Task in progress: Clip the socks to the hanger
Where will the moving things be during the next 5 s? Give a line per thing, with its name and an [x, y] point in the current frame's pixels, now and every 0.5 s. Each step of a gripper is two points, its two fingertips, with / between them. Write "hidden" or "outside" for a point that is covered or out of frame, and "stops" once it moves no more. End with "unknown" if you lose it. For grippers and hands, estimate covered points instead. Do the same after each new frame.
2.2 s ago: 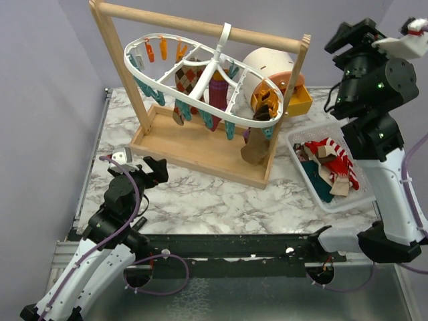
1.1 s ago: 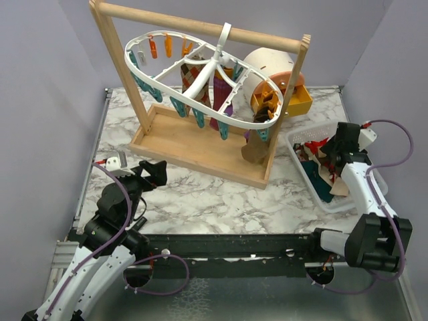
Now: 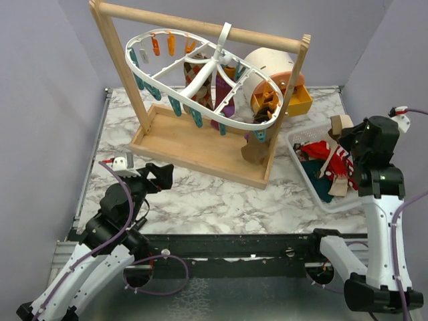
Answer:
beige and brown sock: [334, 142] [314, 164] [272, 197] [262, 189] [254, 185] [246, 183] [237, 185] [228, 191] [228, 185] [228, 178] [223, 177]
robot's left gripper: [150, 167]/[172, 165] [146, 163]/[167, 163] [184, 161]/[197, 187] [209, 155]/[216, 188] [228, 154]/[230, 186] [240, 165]/[240, 180] [240, 171]/[240, 171] [232, 171]/[232, 171] [229, 159]/[229, 159] [228, 157]/[228, 157] [217, 157]/[217, 157]
robot's right gripper: [346, 131]/[346, 131] [320, 155]/[320, 155] [283, 186]/[283, 185] [269, 175]/[269, 175] [259, 173]/[259, 173] [254, 173]/[254, 173] [254, 173]/[254, 173] [281, 154]/[290, 147] [285, 131]/[300, 125] [287, 134]/[306, 128] [276, 130]/[295, 129]

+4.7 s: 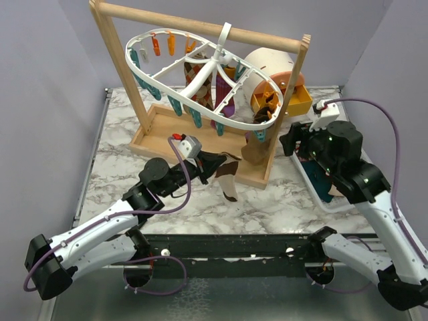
beige and brown sock: [228, 175] [220, 179] [214, 181] [214, 181] [212, 182] [212, 182] [214, 178] [215, 173] [211, 173] stops
white oval clip hanger: [204, 80] [204, 80] [205, 79] [206, 77] [196, 73] [190, 73] stops
wooden hanging stand: [203, 107] [203, 107] [203, 107] [204, 106] [194, 103] [188, 102] stops
robot's left gripper: [226, 156]/[226, 156] [214, 159]/[214, 159] [212, 163]/[212, 163] [212, 164]/[212, 164] [210, 166]/[210, 166] [211, 166]/[211, 166] [214, 162]/[214, 162] [214, 156]/[214, 156] [210, 155]/[210, 155] [207, 154]/[207, 154] [206, 154]/[206, 154]
robot's right gripper: [282, 137]/[302, 133] [273, 124]/[291, 124] [275, 116]/[283, 116] [273, 116]/[281, 114] [264, 109]/[272, 107] [255, 112]/[266, 109] [268, 132]/[284, 125] [255, 136]/[265, 125] [221, 147]/[233, 134] [199, 151]/[217, 139] [213, 133]/[236, 127]

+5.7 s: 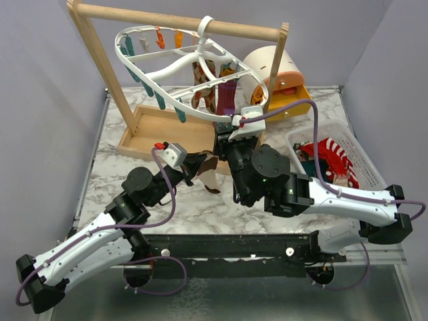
robot's right gripper: [216, 123]/[231, 121] [223, 120]/[238, 118] [217, 127]/[241, 123] [216, 121]/[240, 118] [205, 123]/[230, 120] [229, 119]/[254, 117] [253, 108]/[278, 110] [268, 110]/[293, 113] [249, 115]/[272, 112] [213, 140]/[234, 131] [199, 141]/[223, 133]

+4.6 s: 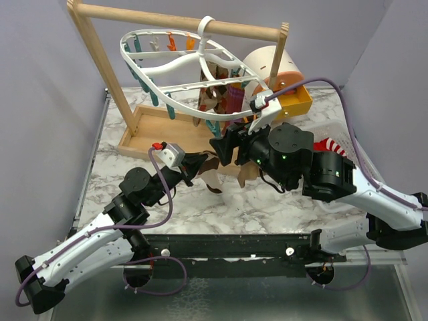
beige and brown sock: [211, 171] [210, 172] [210, 173] [210, 173] [211, 171] [215, 166] [221, 163] [226, 170] stops
robot's left gripper: [207, 154]/[208, 154] [206, 154]/[206, 154] [206, 155]/[206, 155] [206, 156]/[206, 156] [206, 155]/[206, 155] [211, 148]/[211, 148] [215, 144]/[215, 144] [224, 147]/[224, 147] stops
robot's right gripper: [212, 139]/[232, 130] [199, 140]/[224, 132] [206, 124]/[234, 120] [211, 121]/[233, 119] [221, 119]/[232, 118] [230, 120]/[239, 120] [228, 128]/[235, 126] [226, 131]/[232, 128] [224, 133]/[230, 130] stops

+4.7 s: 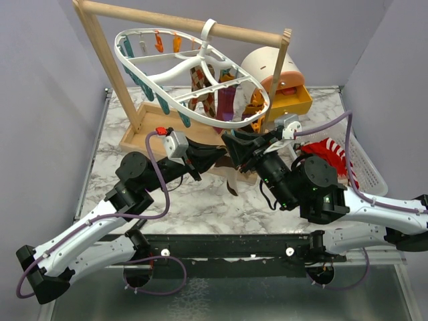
beige and brown sock: [227, 169] [227, 169] [227, 169] [228, 170] [228, 170] [227, 169] [227, 173] [220, 178] [210, 182] [202, 186] [199, 189]
robot's left gripper: [227, 148]/[227, 148] [226, 147]/[226, 147] [227, 148]/[227, 148] [227, 148]/[227, 148] [226, 147]/[226, 147] [222, 146]/[222, 146] [224, 150]/[224, 150] [219, 160]/[219, 160] [211, 165]/[211, 165] [203, 171]/[203, 171] [201, 172]/[201, 172]
robot's right gripper: [224, 134]/[230, 132] [224, 135]/[229, 132] [224, 135]/[229, 132] [225, 136]/[230, 133] [225, 137]/[230, 134] [227, 139]/[232, 136] [226, 139]/[230, 137] [226, 146]/[243, 135] [231, 127]/[252, 117] [180, 131]/[201, 110] [175, 115]/[182, 109]

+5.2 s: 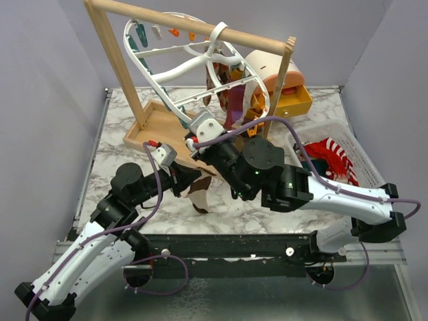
beige and brown sock: [199, 189] [200, 189] [200, 188] [200, 187] [199, 188] [200, 187] [203, 185] [203, 183] stops
robot's left gripper: [201, 172]/[201, 172] [202, 170]/[202, 171] [202, 170]/[202, 170] [202, 170]/[202, 170] [202, 171]/[202, 171] [203, 169]/[203, 169] [205, 167]/[205, 167] [205, 166]/[205, 166] stops
robot's right gripper: [191, 123]/[198, 117] [233, 124]/[241, 118] [270, 121]/[278, 118] [264, 131]/[284, 120] [241, 165]/[264, 153] [238, 146]/[269, 140] [237, 135]/[268, 132] [241, 127]/[268, 126] [247, 125]/[261, 124] [242, 126]/[264, 125] [243, 126]/[268, 124]

